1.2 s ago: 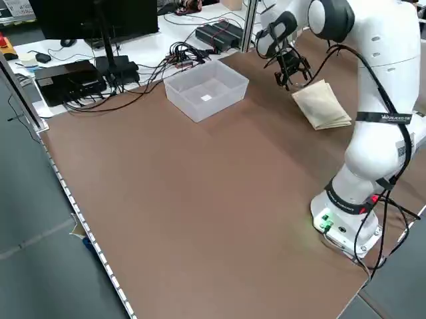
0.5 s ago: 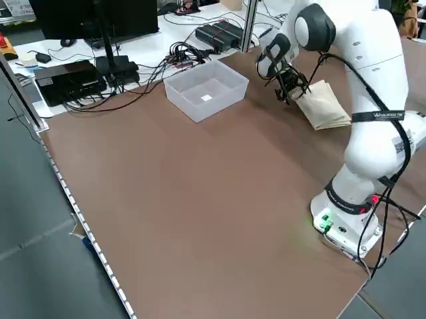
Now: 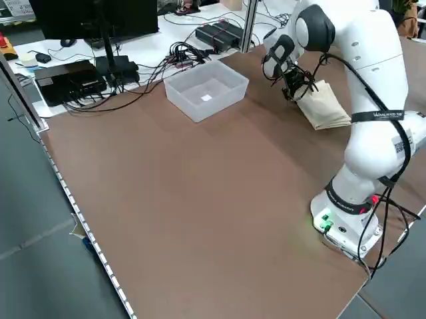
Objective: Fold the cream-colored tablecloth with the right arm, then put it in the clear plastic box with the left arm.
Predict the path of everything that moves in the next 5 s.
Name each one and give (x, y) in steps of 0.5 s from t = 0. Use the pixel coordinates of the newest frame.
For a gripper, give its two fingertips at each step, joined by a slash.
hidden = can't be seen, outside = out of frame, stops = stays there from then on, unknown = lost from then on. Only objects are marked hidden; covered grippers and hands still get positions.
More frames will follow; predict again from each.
cream-colored tablecloth: (322, 105) (322, 105) (323, 105) (326, 105) (329, 105) (321, 101) (299, 94) (270, 84) (248, 77) (229, 70) (210, 64)
robot's left gripper: (310, 90)/(295, 100) (309, 90)/(294, 101) (310, 95)/(296, 105) (314, 101)/(306, 107) (313, 100)/(311, 101) (313, 90)/(311, 91) (295, 73)/(293, 74) (268, 59)/(266, 60) (242, 54)/(239, 54) (230, 51)/(227, 50) (220, 43)/(218, 42)

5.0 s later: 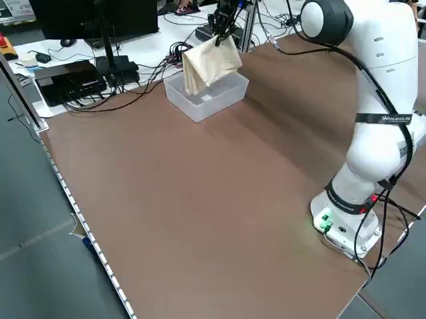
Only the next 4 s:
cream-colored tablecloth: (210, 64) (212, 68) (214, 76) (214, 85) (209, 86) (205, 87) stops
robot's left gripper: (220, 43)/(218, 42) (222, 47)/(220, 46) (223, 58)/(221, 58) (221, 68)/(219, 67) (218, 67)/(207, 60) (222, 47)/(204, 38) (235, 17)/(216, 18) (259, 8)/(241, 13) (262, 16)/(244, 20)

